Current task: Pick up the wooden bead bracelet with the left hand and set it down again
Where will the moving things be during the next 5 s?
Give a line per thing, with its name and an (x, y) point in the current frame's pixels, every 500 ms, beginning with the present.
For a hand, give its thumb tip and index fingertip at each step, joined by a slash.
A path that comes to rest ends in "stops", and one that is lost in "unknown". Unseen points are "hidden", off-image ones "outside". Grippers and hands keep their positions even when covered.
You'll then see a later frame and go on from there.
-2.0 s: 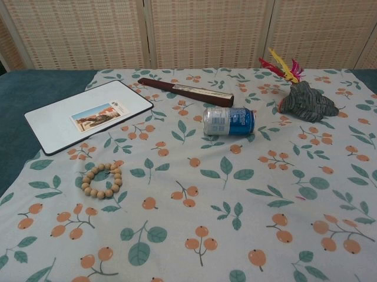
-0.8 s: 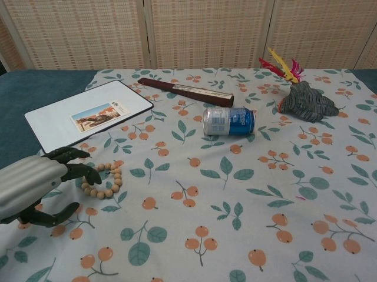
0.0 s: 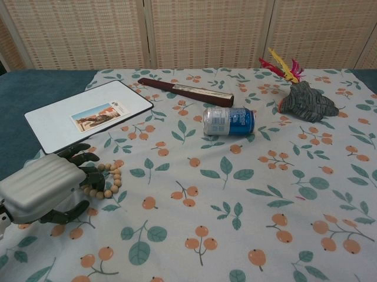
wooden bead bracelet: (102, 181) (101, 181) (84, 174) (59, 99) (27, 102) (52, 85) (64, 80) (55, 87) (60, 92) (64, 94) (66, 96)
left robot hand: (88, 203)/(102, 189) (90, 200)/(101, 189) (82, 178)/(87, 170) (54, 107)/(61, 96) (22, 93)/(31, 93) (48, 66)/(62, 70) (58, 63)/(70, 67) (51, 63)/(57, 74) (47, 63)/(61, 80) (53, 69)/(63, 83) (53, 75)/(63, 85)

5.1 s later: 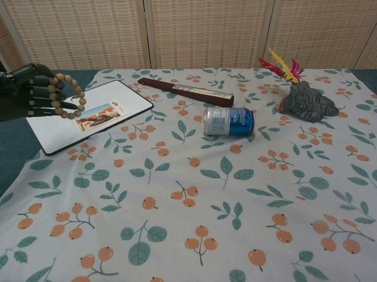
wooden bead bracelet: (67, 96) (71, 98) (80, 105) (78, 106) (73, 104) (78, 111) (80, 120) stops
left robot hand: (53, 76)/(63, 85) (59, 79)/(68, 87) (64, 94)/(75, 98) (66, 93)/(80, 96) (65, 79)/(78, 92) (65, 81)/(81, 101) (75, 101)/(80, 111) (77, 106)/(79, 110) (71, 97)/(77, 112) (74, 101)/(79, 112) (77, 103)/(81, 111)

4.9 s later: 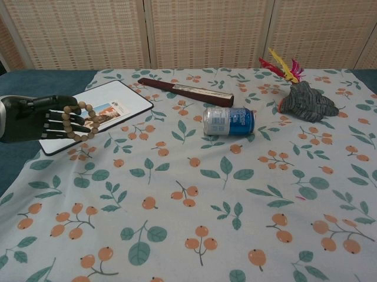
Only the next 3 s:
wooden bead bracelet: (81, 121) (84, 119) (87, 118) (84, 116) (88, 137) (97, 160) (97, 160)
left robot hand: (77, 103)/(81, 112) (78, 99)/(84, 107) (77, 105)/(90, 108) (65, 106)/(88, 108) (75, 133)/(96, 129) (63, 149)/(90, 144) (39, 125)/(45, 90)

